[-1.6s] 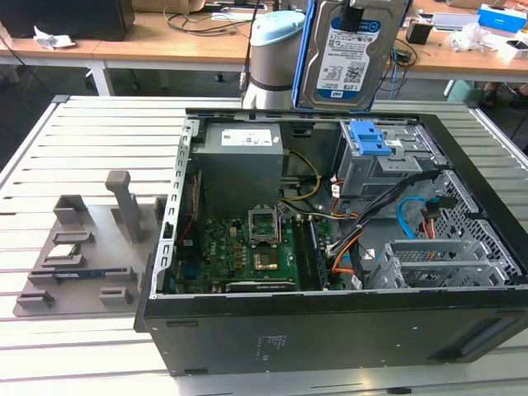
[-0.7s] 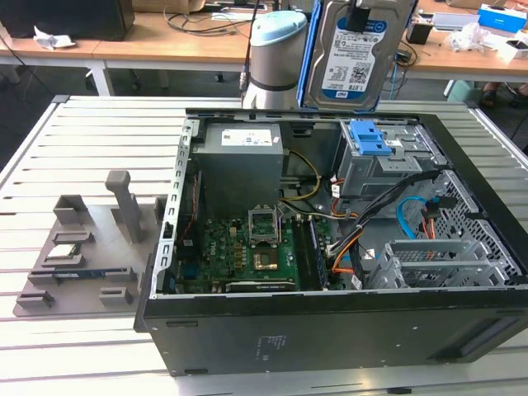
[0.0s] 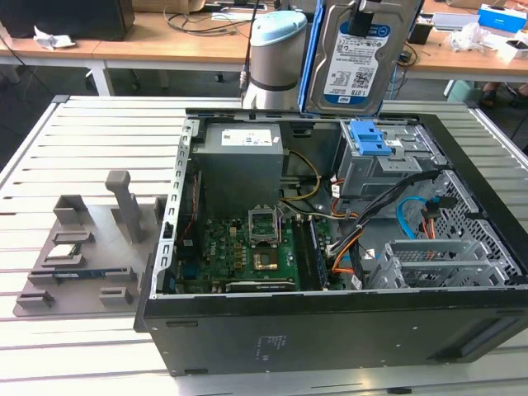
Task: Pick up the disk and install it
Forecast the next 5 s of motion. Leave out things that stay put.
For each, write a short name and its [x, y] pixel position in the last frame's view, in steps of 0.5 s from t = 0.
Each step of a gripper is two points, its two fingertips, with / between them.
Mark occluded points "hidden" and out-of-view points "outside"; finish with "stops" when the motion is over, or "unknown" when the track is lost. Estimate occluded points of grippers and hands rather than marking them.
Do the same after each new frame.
hard disk in blue caddy: [356, 51] [358, 54] [361, 57] [363, 61] [365, 64] [368, 69] [371, 75] [375, 81] [377, 85] [379, 89] [382, 92]
gripper: [354, 23]/[360, 31] [355, 26]/[361, 34] [357, 29]/[364, 38] [359, 31]/[366, 41] [361, 35]/[368, 44] [363, 38]/[370, 47] [368, 45]/[375, 56] [370, 49]/[378, 60] [373, 53]/[381, 65] [376, 58]/[384, 70] [378, 62]/[386, 74]

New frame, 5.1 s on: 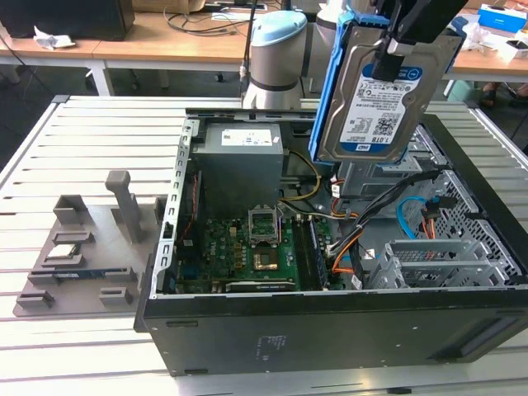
hard disk in blue caddy: [382, 93] [385, 99] [388, 104] [391, 109] [394, 114] [398, 122] [402, 129] [405, 136] [409, 143] [412, 148] [415, 153]
gripper: [378, 62]/[387, 75] [381, 67]/[390, 80] [383, 71]/[393, 84] [386, 75]/[395, 88] [389, 80]/[399, 95] [393, 87]/[403, 102] [398, 95]/[409, 111] [401, 102]/[413, 119] [405, 108]/[417, 126] [407, 113]/[419, 131] [410, 118]/[422, 137]

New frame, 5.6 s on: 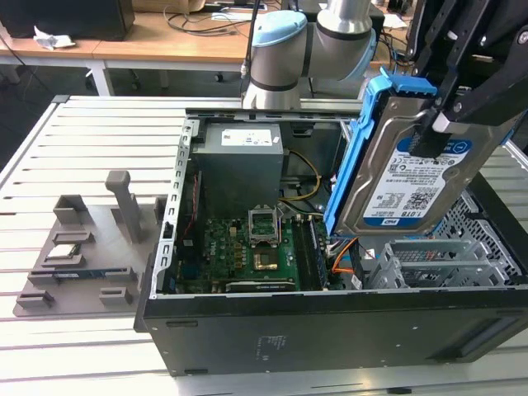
hard disk in blue caddy: [419, 161] [421, 167] [425, 172] [430, 176] [436, 181] [439, 184] [442, 186] [444, 188] [446, 190] [449, 192] [453, 196]
gripper: [414, 125]/[427, 145] [418, 135]/[431, 156] [418, 135]/[431, 157] [422, 143]/[435, 164] [428, 147]/[441, 169] [437, 148]/[450, 169] [442, 150]/[456, 170] [442, 151]/[456, 172] [442, 154]/[456, 175] [443, 159]/[456, 179] [446, 164]/[460, 184]

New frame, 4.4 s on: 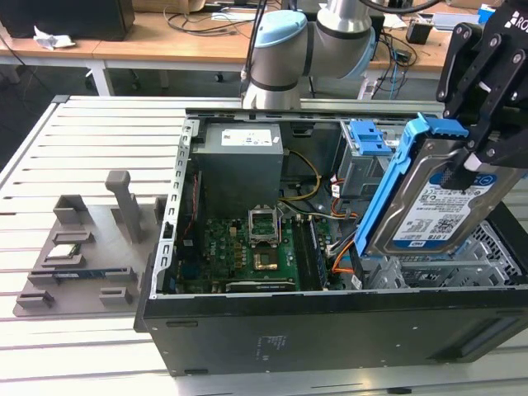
hard disk in blue caddy: [448, 191] [452, 196] [457, 196] [463, 196] [468, 194] [475, 191] [480, 188] stops
gripper: [442, 158]/[456, 178] [445, 164]/[459, 184] [453, 165]/[467, 185] [456, 166]/[471, 186] [464, 164]/[479, 184] [472, 159]/[486, 178] [480, 157]/[495, 174] stops

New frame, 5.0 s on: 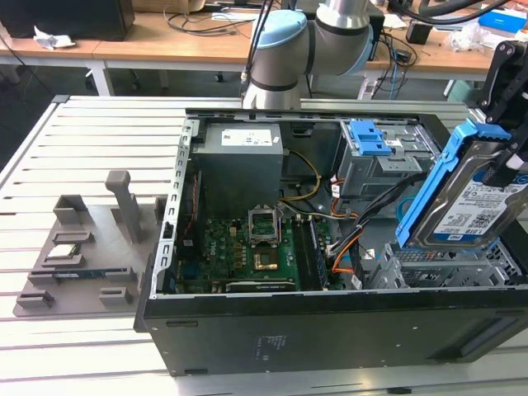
hard disk in blue caddy: [483, 190] [480, 195] [478, 200] [476, 206] [473, 211] [468, 219] [463, 227] [458, 235] [456, 238] [444, 252] [426, 274]
gripper: [482, 159]/[496, 177] [480, 164]/[495, 181] [480, 168]/[495, 186] [478, 175]/[492, 193] [473, 182]/[487, 200] [467, 190]/[480, 208] [461, 198]/[473, 217] [454, 208]/[466, 226] [453, 210]/[464, 229] [451, 208]/[465, 231] [454, 216]/[460, 225]

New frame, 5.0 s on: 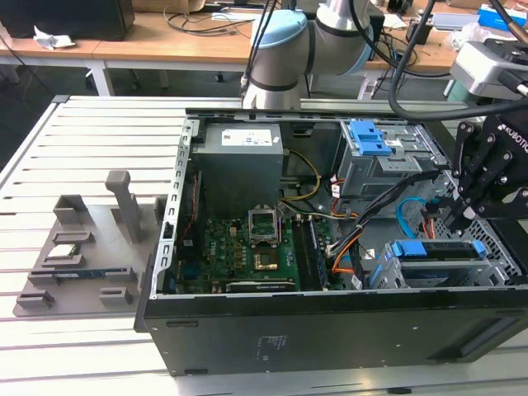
gripper: [454, 216]/[460, 225] [457, 220]/[457, 221] [462, 218]/[462, 218] [465, 206]/[465, 206] [461, 195]/[461, 195] [455, 192]/[455, 192] [453, 190]/[454, 191] [451, 187]/[456, 195] [446, 191]/[453, 202] [444, 194]/[452, 205] [447, 197]/[449, 201]

